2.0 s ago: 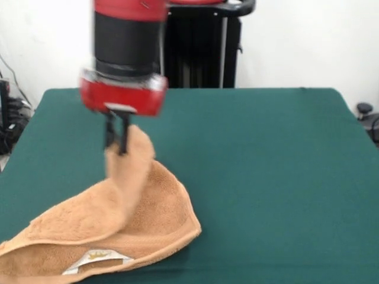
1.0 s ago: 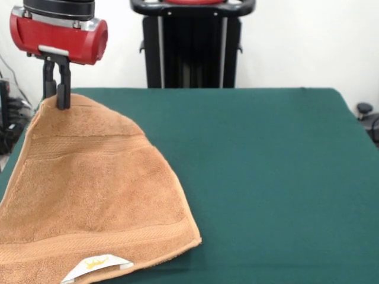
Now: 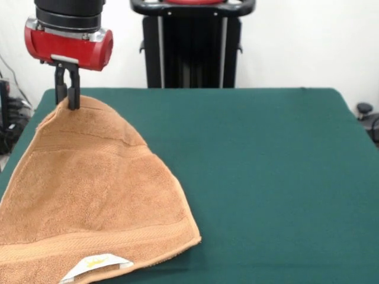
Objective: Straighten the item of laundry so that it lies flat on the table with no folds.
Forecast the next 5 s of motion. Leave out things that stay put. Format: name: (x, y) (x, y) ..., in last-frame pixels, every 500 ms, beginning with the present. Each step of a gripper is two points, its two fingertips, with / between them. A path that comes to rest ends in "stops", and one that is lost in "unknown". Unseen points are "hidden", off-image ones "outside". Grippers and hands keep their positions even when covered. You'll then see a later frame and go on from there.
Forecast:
orange towel: (88, 205) (83, 200) stops
gripper: (71, 110)/(71, 110) (49, 108)/(49, 108) (45, 111)/(45, 111) (44, 122)/(44, 122) (41, 126)/(41, 126) (38, 127)/(38, 127) (34, 127)/(34, 127) (31, 128)/(31, 128) (32, 127)/(32, 127) (25, 127)/(25, 127) (25, 128)/(25, 128)

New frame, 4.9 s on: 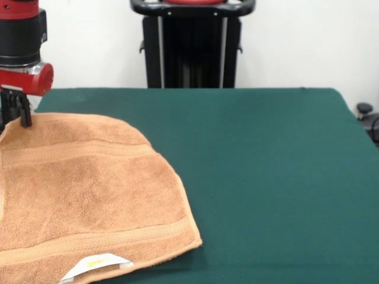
orange towel: (81, 201) (82, 202) (81, 202) (83, 204) (85, 208) stops
gripper: (24, 127)/(24, 127) (27, 129)/(27, 129) (25, 129)/(25, 129) (34, 131)/(10, 127) (33, 131)/(9, 127) (32, 131)/(9, 127) (38, 130)/(14, 126) (69, 132)/(44, 130) (106, 133)/(81, 132) (126, 133)/(101, 132) (133, 128)/(110, 128)

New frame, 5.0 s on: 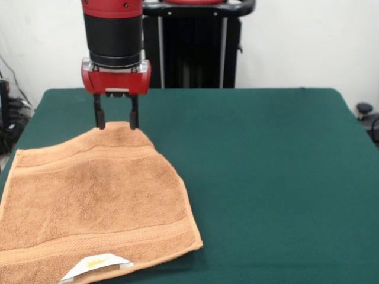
gripper: (133, 128)/(110, 128) (136, 127)/(113, 126) (139, 126)/(116, 125) (139, 125)/(116, 124) (138, 126)/(116, 125) (139, 126)/(116, 125) (138, 127)/(116, 126) (138, 129)/(116, 128) (154, 132)/(132, 131) (202, 157)/(180, 157) (207, 171)/(184, 171)

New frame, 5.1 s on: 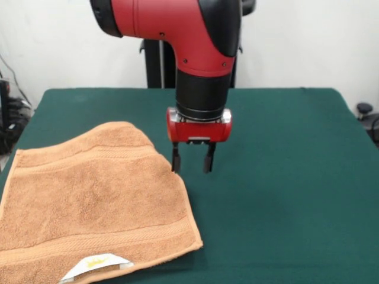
gripper: (206, 173)/(183, 173) (198, 185)/(173, 184) (189, 201)/(164, 199) (192, 207)/(167, 205) (204, 212)/(179, 211) (209, 220)/(184, 218) (210, 220)/(185, 219) (210, 220)/(185, 219) (209, 220)/(184, 219) (209, 221)/(184, 219) (208, 223)/(184, 222)

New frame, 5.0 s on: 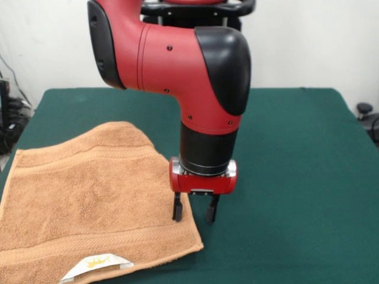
gripper: (209, 222)/(185, 221) (208, 223)/(184, 222) (208, 223)/(184, 222) (208, 223)/(184, 222) (208, 223)/(184, 222) (190, 222)/(190, 222) (189, 221)/(189, 221) (188, 221)/(188, 221) (190, 220)/(190, 220) (196, 220)/(196, 220) (197, 219)/(197, 219)

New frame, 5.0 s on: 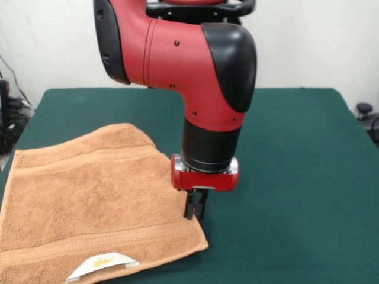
orange towel: (90, 208) (99, 208) (111, 209) (116, 209) (116, 208) (115, 208) (114, 208) (111, 207) (97, 208) (86, 210) (85, 209)
gripper: (197, 219)/(197, 219) (205, 218)/(205, 218) (219, 217)/(219, 217) (222, 216)/(222, 216) (223, 209)/(223, 209) (218, 201)/(218, 201) (211, 196)/(211, 196) (205, 196)/(205, 196) (140, 182)/(140, 182) (81, 164)/(81, 164) (96, 163)/(96, 163)

